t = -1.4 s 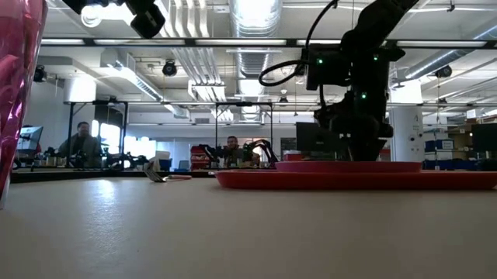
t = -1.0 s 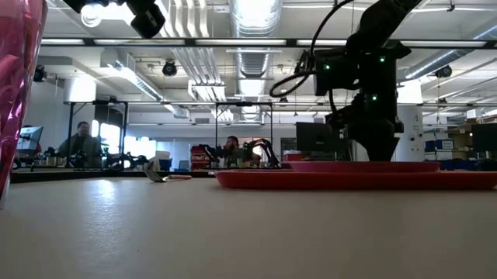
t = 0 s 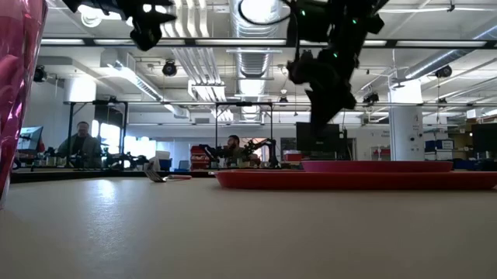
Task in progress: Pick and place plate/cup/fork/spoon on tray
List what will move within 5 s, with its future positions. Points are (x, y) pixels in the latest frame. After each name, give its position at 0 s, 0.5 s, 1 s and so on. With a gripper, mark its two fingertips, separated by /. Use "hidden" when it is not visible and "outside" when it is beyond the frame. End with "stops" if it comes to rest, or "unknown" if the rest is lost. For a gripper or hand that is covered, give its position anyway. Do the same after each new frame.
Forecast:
fork with pink handle: (167, 177) (167, 177) (167, 177) (167, 177) (167, 177) (167, 177) (167, 177) (167, 177) (166, 177) (159, 174) (147, 155)
robot's left gripper: (174, 18)/(171, 7) (176, 62)/(177, 56) (188, 106)/(190, 103) (179, 137)/(184, 136) (167, 159)/(176, 159) (185, 165)/(195, 163) (185, 162)/(195, 161) (175, 169)/(185, 169) (175, 180)/(181, 180) (171, 178)/(172, 178) (167, 130)/(167, 130)
robot's right gripper: (311, 135)/(312, 135) (263, 62)/(263, 62) outside outside outside outside outside outside outside stops

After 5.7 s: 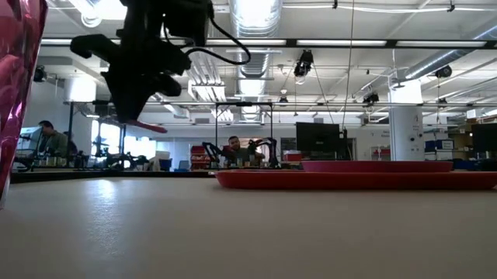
fork with pink handle: (130, 122) (165, 114) (201, 106) (163, 127) (151, 153) (160, 163) (174, 172) (184, 185) stops
robot's left gripper: (132, 124)/(129, 123) (174, 117)/(171, 117) (218, 107)/(215, 107) (172, 129)/(169, 129) (140, 165)/(136, 164) (181, 163)/(178, 162) (197, 164)/(173, 161) (198, 98)/(178, 88) outside outside outside
robot's right gripper: outside outside outside outside outside outside outside outside outside outside (256, 68)/(256, 71)

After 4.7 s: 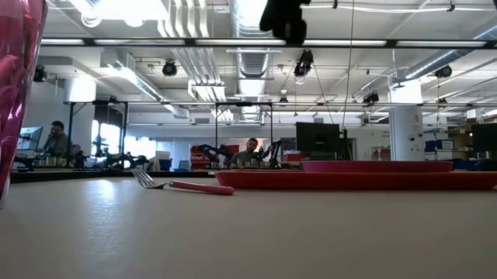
fork with pink handle: (184, 185) (184, 185) (184, 185) (184, 185) (184, 185) (184, 185) (184, 185) (183, 185) (183, 185) (181, 185) (163, 183)
robot's right gripper: (263, 24)/(263, 25) (248, 78)/(249, 91) (202, 93)/(205, 104) (208, 141)/(211, 147) (187, 148)/(192, 155) (187, 158)/(192, 163) (183, 169)/(188, 174) (181, 179)/(187, 183) (185, 190)/(191, 193) (194, 201)/(196, 202) (172, 180)/(173, 181)

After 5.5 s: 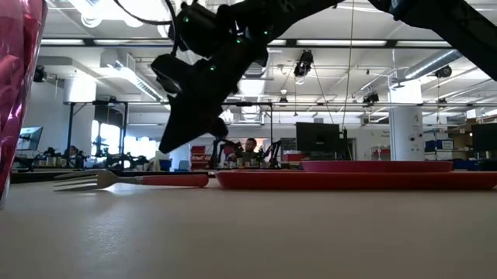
fork with pink handle: (131, 181) (131, 181) (131, 181) (130, 180) (130, 180) (130, 180) (130, 180) (129, 176) (127, 170) (126, 163) (156, 121)
robot's right gripper: (160, 146)/(160, 146) (176, 158)/(179, 161) (177, 151)/(180, 158) (180, 163)/(182, 170) (162, 134)/(164, 141) (190, 171)/(189, 175) (186, 159)/(185, 163) (191, 175)/(189, 178) (191, 181)/(190, 184) (178, 179)/(178, 179) (169, 131)/(170, 131)

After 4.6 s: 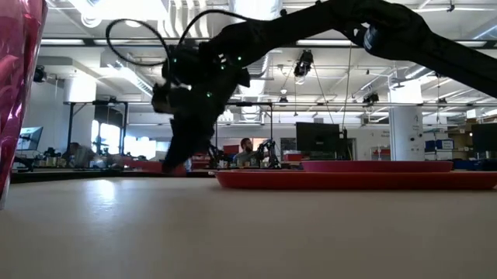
fork with pink handle: (126, 162) (163, 110) (200, 59) (237, 69) (270, 93) (291, 126) (291, 135) (283, 145) (284, 157) (287, 168) (286, 175)
robot's right gripper: (165, 168)/(166, 169) (174, 120)/(175, 120) (222, 67)/(222, 67) (266, 71)/(267, 71) (291, 87)/(291, 87) (319, 117)/(320, 117) (309, 132)/(309, 132) (309, 142)/(310, 142) (302, 158)/(303, 157) (305, 174)/(308, 173) (292, 168)/(306, 165)

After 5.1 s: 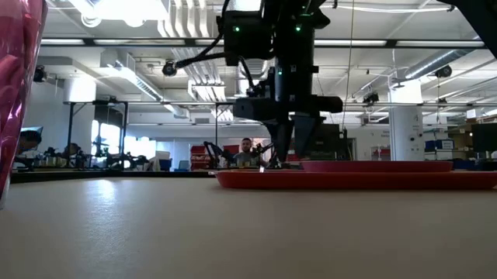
robot's right gripper: (285, 162)/(299, 159) (267, 157)/(279, 154) (265, 170)/(278, 168) (281, 186)/(287, 185) (283, 186)/(284, 185) (283, 173)/(285, 173) (287, 168)/(293, 167) (261, 146)/(276, 146) (302, 109)/(303, 109) (322, 86)/(322, 86) outside

